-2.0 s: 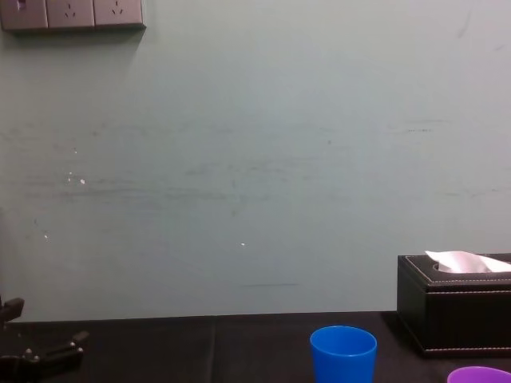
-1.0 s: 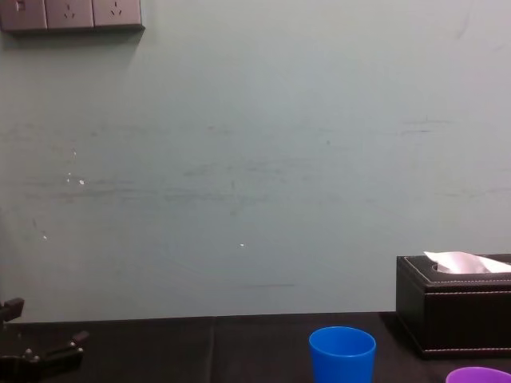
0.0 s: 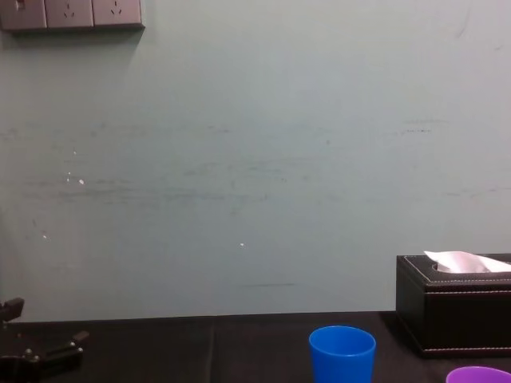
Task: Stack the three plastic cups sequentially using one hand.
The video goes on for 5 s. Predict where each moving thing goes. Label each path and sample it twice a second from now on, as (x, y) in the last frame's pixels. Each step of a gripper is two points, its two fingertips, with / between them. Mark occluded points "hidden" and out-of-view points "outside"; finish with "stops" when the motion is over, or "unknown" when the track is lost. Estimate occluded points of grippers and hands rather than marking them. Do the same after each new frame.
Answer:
purple plastic cup: (481, 377) (481, 377) (481, 377) (481, 377) (479, 377) (479, 376) (481, 370) (447, 338) (413, 306) (380, 287) (356, 288)
right gripper: outside outside outside outside outside outside outside outside outside (348, 280)/(395, 256) (326, 281)/(370, 257)

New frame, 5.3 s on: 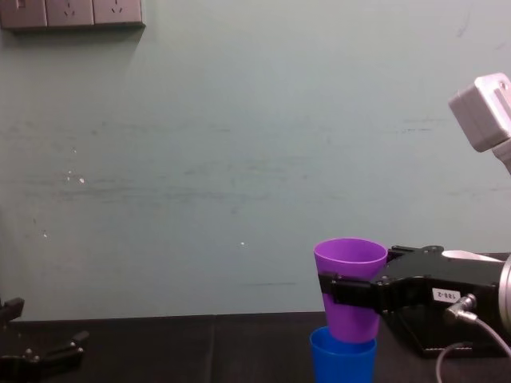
purple plastic cup: (350, 289) (347, 293) (344, 299) (343, 307) (342, 317) (343, 327) (343, 343) (343, 360) stops
right gripper: (321, 282)/(364, 259) (317, 285)/(360, 262) (315, 292)/(357, 268) (313, 299)/(355, 276) (313, 310)/(354, 286) (311, 315)/(356, 289) (309, 315)/(358, 287) (317, 317)/(368, 287) (364, 327)/(409, 295) (386, 365)/(431, 326) (389, 381)/(434, 366)

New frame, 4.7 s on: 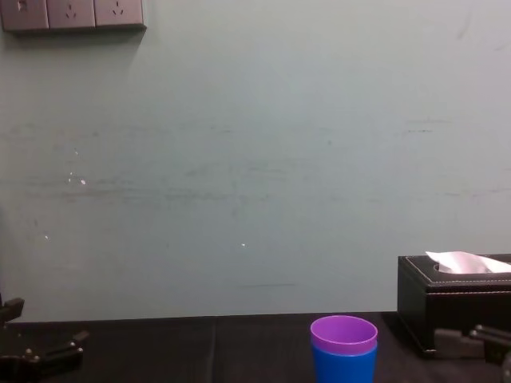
right gripper: (393, 381)/(438, 342) (387, 381)/(431, 381) outside outside outside outside outside outside outside outside (357, 381)/(404, 374)

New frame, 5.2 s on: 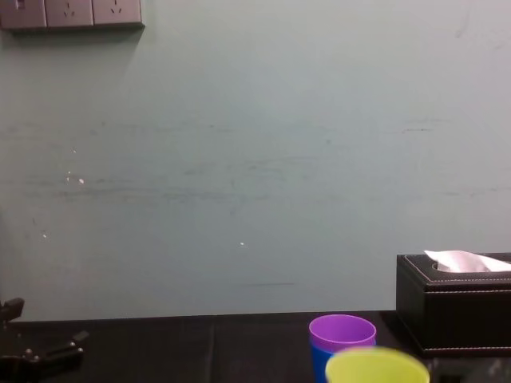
yellow-green plastic cup: (377, 372) (380, 302) (369, 271) (359, 269) (352, 273) (348, 282) (347, 287) (344, 298) (341, 312) (341, 331) (343, 349)
right gripper: (357, 381)/(404, 374) (363, 299)/(405, 276) (351, 266)/(391, 242) (341, 264)/(378, 241) (334, 267)/(370, 245) (330, 276)/(365, 254) (329, 282)/(363, 259) (327, 293)/(361, 270) (323, 301)/(361, 277) (322, 303)/(365, 278) (321, 304)/(367, 276)

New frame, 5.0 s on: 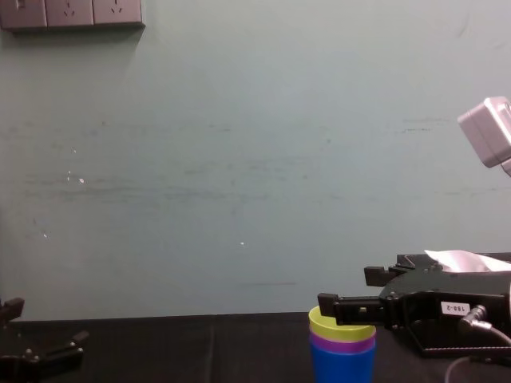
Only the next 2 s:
right gripper: (321, 304)/(367, 276) (342, 290)/(390, 264) (396, 301)/(445, 275) (432, 311)/(481, 285) (443, 320)/(491, 294)

